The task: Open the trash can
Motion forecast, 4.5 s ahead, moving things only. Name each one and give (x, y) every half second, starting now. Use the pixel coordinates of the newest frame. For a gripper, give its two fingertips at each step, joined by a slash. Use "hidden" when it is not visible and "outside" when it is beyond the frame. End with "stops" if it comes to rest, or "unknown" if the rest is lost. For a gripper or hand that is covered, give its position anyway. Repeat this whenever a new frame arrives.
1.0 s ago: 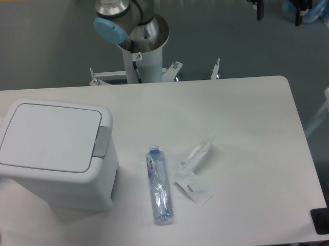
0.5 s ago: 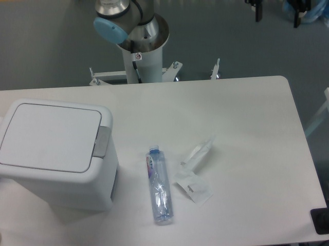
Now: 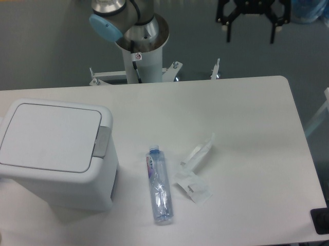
white trash can lid: (50, 137) (50, 137) (50, 137) (50, 137) (50, 137) (50, 137) (50, 137) (50, 137) (37, 131) (9, 119)
gripper: (277, 38)/(236, 37) (233, 73)/(192, 73) (198, 109)/(157, 106) (174, 135)/(134, 129) (159, 143)/(120, 136) (148, 146)/(109, 137) (143, 149)/(104, 140) (143, 149)/(104, 140) (143, 150)/(105, 142) (145, 151)/(107, 142)

